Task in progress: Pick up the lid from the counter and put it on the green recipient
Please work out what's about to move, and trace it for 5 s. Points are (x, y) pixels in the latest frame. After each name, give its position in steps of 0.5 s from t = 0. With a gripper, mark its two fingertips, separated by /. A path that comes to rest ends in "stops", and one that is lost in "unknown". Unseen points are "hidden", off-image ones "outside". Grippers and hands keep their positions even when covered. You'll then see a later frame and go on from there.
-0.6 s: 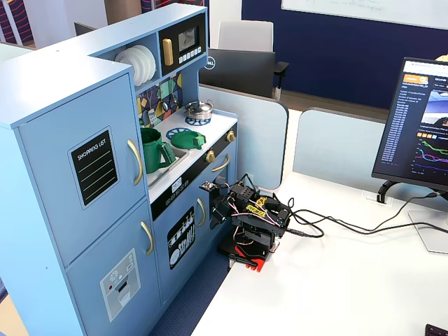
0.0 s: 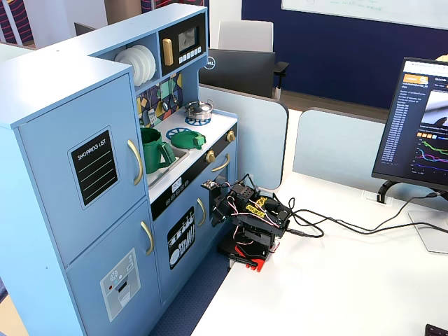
green lid: (188, 140) (188, 140) (188, 140) (185, 136) (182, 132) (166, 121) (156, 126) (151, 131) stops
black robot gripper: (212, 228)/(214, 225) (201, 186)/(203, 184) (190, 145)/(193, 143) (187, 138)/(194, 135) (185, 131)/(194, 128) (172, 120)/(179, 116) (161, 124)/(168, 120) (154, 129)/(161, 124) (150, 132)/(159, 125) (151, 135)/(163, 124) (179, 163)/(192, 152)

